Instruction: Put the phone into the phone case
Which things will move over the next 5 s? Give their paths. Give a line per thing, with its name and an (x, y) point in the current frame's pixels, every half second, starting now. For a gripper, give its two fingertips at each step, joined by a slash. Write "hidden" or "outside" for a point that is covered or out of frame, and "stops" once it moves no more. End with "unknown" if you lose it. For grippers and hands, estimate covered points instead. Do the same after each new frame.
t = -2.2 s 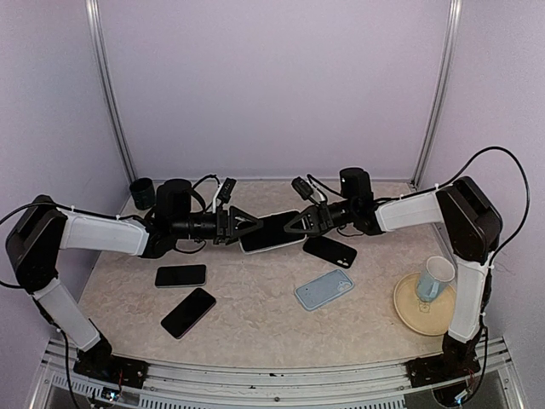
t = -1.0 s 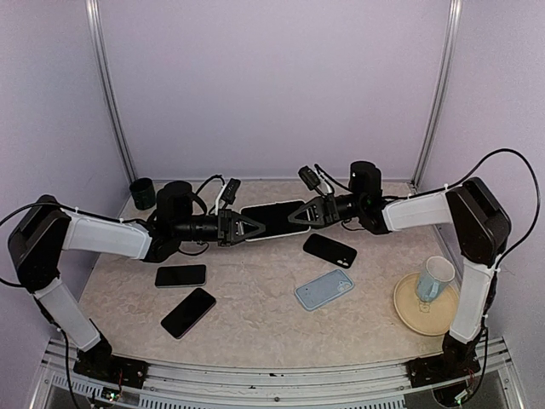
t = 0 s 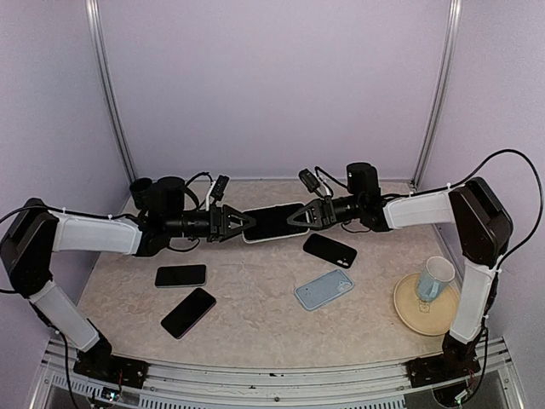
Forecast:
robot's left gripper: (250, 227)/(255, 223) (250, 224)/(251, 224) (246, 223)/(247, 222) (242, 222)/(245, 217) (252, 235)/(257, 229) (261, 236)/(263, 234) (262, 234)/(262, 233) (251, 230)/(254, 230) (236, 221)/(243, 219) (243, 218)/(253, 215) (242, 203)/(265, 214)
robot's right gripper: (289, 221)/(289, 221) (291, 220)/(290, 221) (290, 218)/(289, 219) (293, 221)/(293, 222) (294, 214)/(294, 215) (295, 216)/(294, 217) (295, 214)/(295, 214) (295, 211)/(294, 212) (296, 212)/(296, 213) (286, 223)/(285, 223) (283, 230)/(283, 231)

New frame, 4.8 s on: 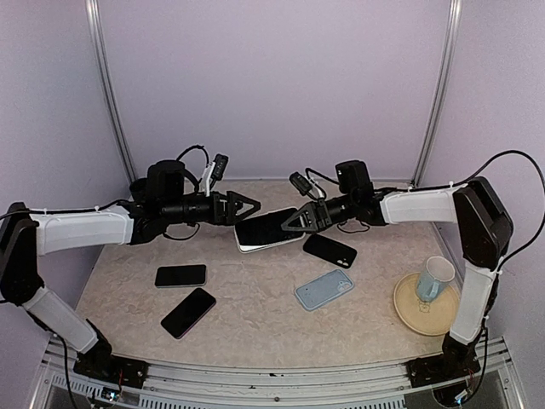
phone in white case: (269, 230) (270, 233) (269, 237) (267, 241) (267, 241) (267, 240) (267, 241) (266, 242) (264, 243) (261, 246) (258, 249)
robot's left gripper: (243, 205)/(259, 207) (245, 203)/(270, 227) (250, 206)/(271, 243) (259, 224)/(275, 262) (260, 227)/(275, 265) (263, 227)/(277, 265) (264, 230)/(276, 259) (258, 231)/(273, 268) (253, 234)/(265, 262) (252, 236)/(263, 264) (249, 240)/(260, 269)
robot's right gripper: (283, 227)/(283, 228) (282, 231)/(282, 232) (280, 235)/(280, 236) (278, 239)/(278, 240) (277, 240)/(278, 240) (277, 240)/(277, 241) (277, 241)/(277, 242) (276, 242)/(277, 243) (276, 240)/(276, 241) (277, 235)/(277, 238) (281, 224)/(282, 225)

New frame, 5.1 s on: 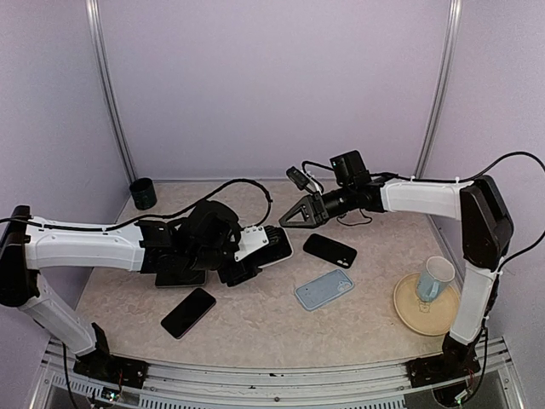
phone in white case: (258, 250) (257, 249) (250, 238) (234, 218) (214, 205) (200, 201) (192, 202) (186, 209) (181, 212) stops
robot's left gripper: (248, 240)/(259, 269) (248, 241)/(259, 270) (238, 233)/(251, 259) (217, 210)/(236, 228) (202, 204)/(223, 214) (188, 203)/(209, 207) (181, 205)/(201, 208) (175, 214)/(194, 213) (173, 216)/(192, 214) stops
robot's right gripper: (281, 223)/(282, 225) (281, 228)/(283, 229) (277, 231)/(283, 232) (283, 224)/(297, 222) (289, 224)/(306, 221) stops

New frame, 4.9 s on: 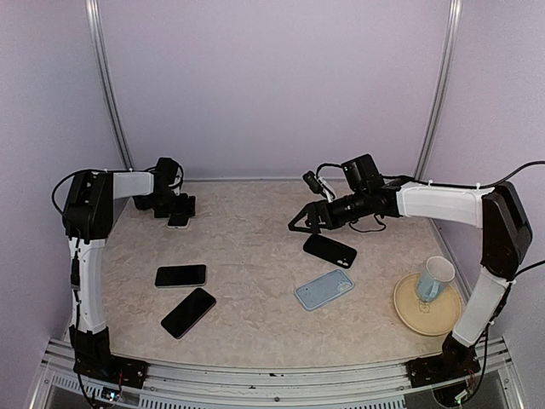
black phone with purple edge: (188, 313) (188, 313) (188, 313) (188, 313) (188, 313) (188, 313) (188, 313) (188, 313) (194, 314) (214, 309) (233, 304)
robot's left gripper: (169, 216)/(194, 214) (165, 211)/(191, 209) (172, 186)/(204, 186) (164, 189)/(198, 185) (169, 225)/(204, 224) (156, 254)/(189, 250) (176, 283)/(208, 286) (183, 299)/(214, 308) (193, 297)/(219, 305) (209, 295)/(234, 304) (236, 286)/(260, 299)
robot's right gripper: (291, 226)/(308, 224) (292, 227)/(310, 223) (303, 227)/(320, 225) (313, 226)/(335, 222) (316, 225)/(339, 219) (294, 248)/(319, 231) (291, 250)/(315, 231) (287, 251)/(308, 230) (287, 252)/(307, 232) (286, 251)/(307, 231) (287, 250)/(310, 234)

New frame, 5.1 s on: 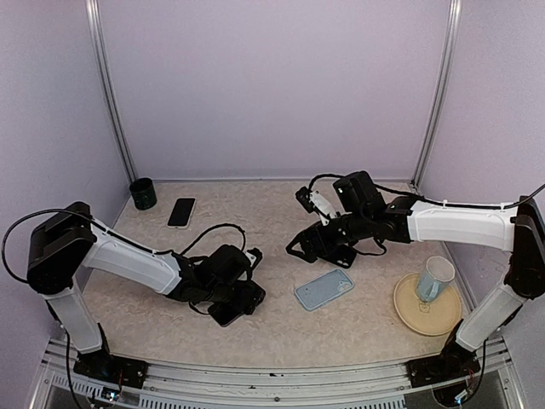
black phone with purple edge: (237, 303) (237, 303) (238, 302) (238, 302) (238, 302) (238, 302) (238, 301) (239, 298) (246, 301) (251, 301) (256, 301)
robot's left gripper: (239, 285)/(262, 299) (241, 276)/(267, 298) (240, 275)/(262, 301) (236, 279)/(258, 302) (239, 282)/(260, 303) (242, 285)/(259, 301) (240, 287)/(257, 303) (242, 278)/(260, 296) (249, 280)/(267, 300) (255, 280)/(273, 301) (261, 281)/(278, 304)
robot's right gripper: (288, 250)/(311, 234) (289, 248)/(312, 233) (289, 244)/(312, 229) (292, 245)/(314, 230) (292, 246)/(314, 231) (291, 247)/(313, 232) (287, 257)/(308, 244) (279, 265)/(299, 258) (273, 273)/(289, 272) (267, 283)/(279, 283) (262, 291)/(270, 291)

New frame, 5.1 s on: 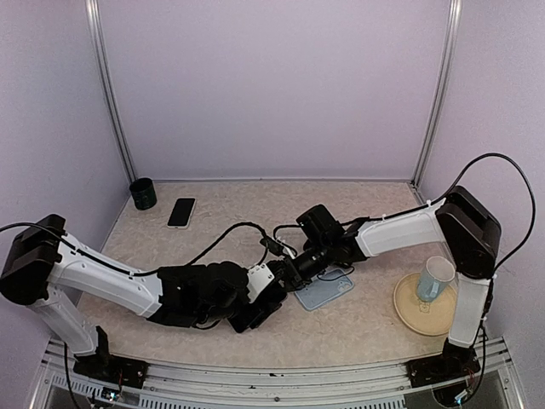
black phone with purple edge: (257, 301) (259, 301) (260, 292) (276, 262) (291, 245) (289, 245) (281, 244) (278, 244) stops
robot's left gripper: (262, 281)/(279, 305) (262, 283)/(279, 307) (254, 266)/(281, 297) (225, 230)/(262, 246) (232, 237)/(262, 247) (247, 235)/(262, 245) (262, 248)/(269, 257) (264, 242)/(266, 249) (267, 246)/(268, 251) stops
robot's right gripper: (262, 293)/(268, 293) (264, 296)/(265, 296) (265, 290)/(266, 290) (285, 253)/(286, 253) (306, 239)/(307, 237) (307, 238)/(307, 236) (299, 240)/(299, 238) (297, 237)/(297, 236) stops

